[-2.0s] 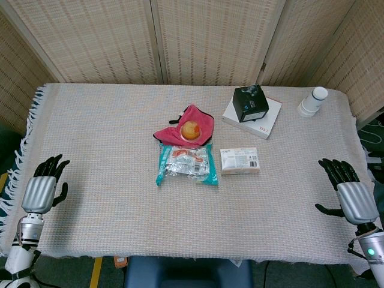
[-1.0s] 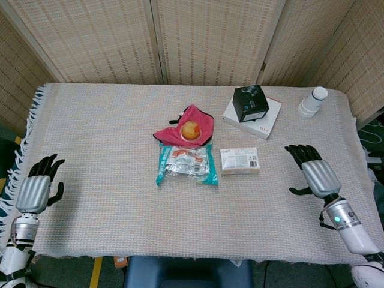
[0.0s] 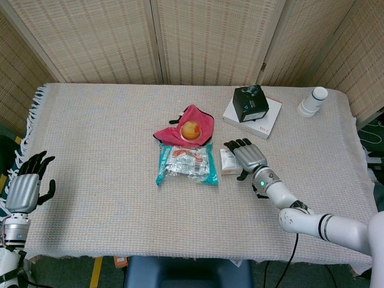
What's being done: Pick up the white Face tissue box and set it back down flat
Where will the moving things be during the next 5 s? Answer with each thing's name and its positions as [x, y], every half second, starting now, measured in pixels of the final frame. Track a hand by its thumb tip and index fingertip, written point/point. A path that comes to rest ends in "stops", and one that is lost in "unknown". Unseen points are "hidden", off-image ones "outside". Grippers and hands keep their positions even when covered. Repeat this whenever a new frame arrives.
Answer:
white Face tissue box: [239, 161] [239, 161] [239, 161] [239, 161] [240, 160] [236, 153] [242, 151] [253, 155] [252, 160] stops
right robot hand: [237, 179]/[224, 143] [236, 177]/[225, 144] [231, 176]/[221, 145] [231, 175]/[222, 147] [230, 171]/[224, 147] [229, 161]/[228, 136] [240, 156]/[247, 131] [254, 160]/[261, 136] [255, 167]/[261, 142] [253, 171]/[259, 145] [253, 174]/[259, 141]

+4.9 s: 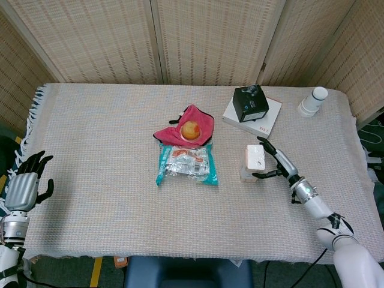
white Face tissue box: [253, 163] [254, 163] [254, 163] [254, 163] [254, 163] [253, 163] [253, 163] [247, 156] [245, 147] [239, 147] [235, 155]
right robot hand: [252, 174]/[259, 143] [257, 172]/[258, 136] [261, 173]/[258, 134] [261, 174]/[253, 134] [257, 175]/[248, 137] [254, 171]/[248, 137] [252, 169]/[247, 143] [249, 162]/[245, 136] [252, 154]/[251, 128] [250, 155]/[250, 129] [247, 162]/[245, 138]

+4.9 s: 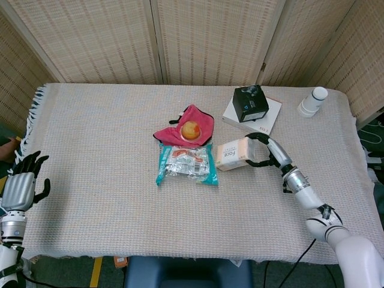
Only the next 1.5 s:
white Face tissue box: [235, 154] [235, 158] [241, 162] [241, 162]
right robot hand: [246, 161]/[245, 136] [249, 167]/[246, 143] [252, 173]/[251, 146] [255, 175]/[254, 136]

